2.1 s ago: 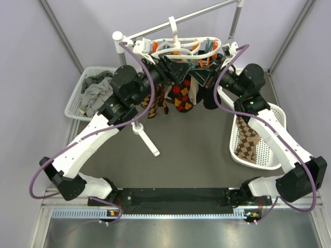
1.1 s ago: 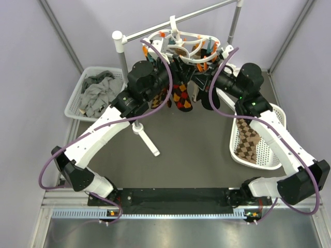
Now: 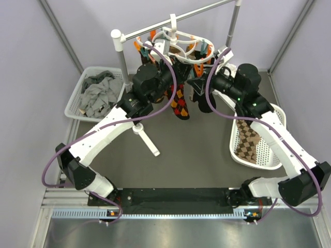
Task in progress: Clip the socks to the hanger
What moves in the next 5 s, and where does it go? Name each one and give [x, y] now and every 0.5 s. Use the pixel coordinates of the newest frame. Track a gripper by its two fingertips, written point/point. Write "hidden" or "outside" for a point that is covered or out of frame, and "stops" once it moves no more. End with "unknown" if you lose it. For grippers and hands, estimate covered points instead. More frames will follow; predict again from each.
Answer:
brown argyle sock: [248, 132] [248, 132] [248, 132] [248, 132] [248, 133] [248, 131] [245, 127] [234, 112] [206, 112] [193, 108] [190, 105]
robot's right gripper: [187, 80]/[195, 74] [215, 94]/[231, 91] [248, 107]/[260, 112] [241, 116]/[246, 119] [242, 117]/[244, 118] [247, 116]/[247, 116] [248, 110]/[248, 110] [237, 99]/[237, 99] [209, 98]/[209, 98] [196, 96]/[196, 96] [194, 90]/[194, 90]

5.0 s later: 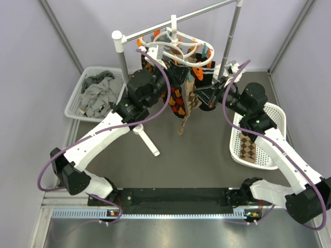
brown argyle sock: [189, 104] [191, 102] [193, 101] [187, 96] [188, 98] [186, 97] [185, 97] [179, 100] stops
robot's left gripper: [186, 66]/[189, 67] [187, 67]/[189, 67] [183, 66]/[194, 68] [177, 65]/[191, 66] [176, 65]/[190, 66] [174, 64]/[188, 66] [172, 66]/[186, 69] [180, 72]/[192, 75] [181, 72]/[192, 75] [183, 71]/[191, 72] [184, 71]/[189, 72]
robot's right gripper: [194, 90]/[194, 90] [193, 87]/[193, 87] [193, 82]/[193, 82] [193, 82]/[201, 78] [190, 78]/[199, 71] [189, 76]/[194, 71] [188, 78]/[189, 76] [186, 81]/[187, 79] [183, 80]/[184, 78] [181, 81]/[183, 79] [181, 87]/[189, 79]

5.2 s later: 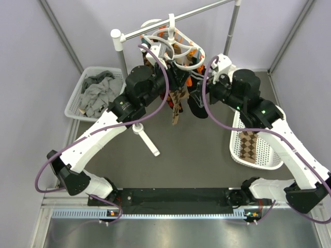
brown argyle sock: [250, 138] [250, 138] [250, 138] [250, 138] [250, 138] [239, 132] [225, 124] [211, 115] [196, 109] stops
robot's right gripper: [191, 92]/[206, 83] [237, 110]/[253, 113] [251, 116]/[261, 124] [252, 117]/[258, 121] [253, 119]/[256, 120] [251, 121]/[251, 121] [243, 103]/[243, 103] [216, 99]/[216, 99] [195, 99]/[195, 99] [194, 94]/[194, 94] [195, 96]/[195, 96]

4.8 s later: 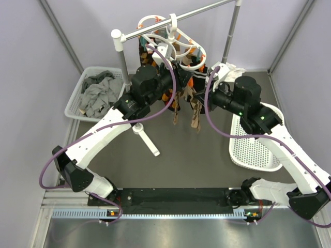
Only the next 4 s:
brown argyle sock: [195, 107] [195, 108] [195, 108] [196, 107] [197, 106] [197, 104] [191, 102] [185, 100] [183, 99]
robot's left gripper: [187, 71]/[192, 72] [187, 70]/[191, 71] [187, 70]/[191, 71] [187, 70]/[191, 71] [187, 71]/[192, 72] [183, 70]/[196, 73] [155, 69]/[174, 73] [109, 108]/[130, 108] [89, 128]/[109, 124]
robot's right gripper: [194, 95]/[194, 95] [195, 99]/[195, 99] [195, 98]/[195, 98] [196, 94]/[196, 94] [194, 91]/[194, 91] [195, 86]/[195, 86] [201, 92]/[217, 83] [240, 115]/[263, 115] [257, 128]/[280, 131]

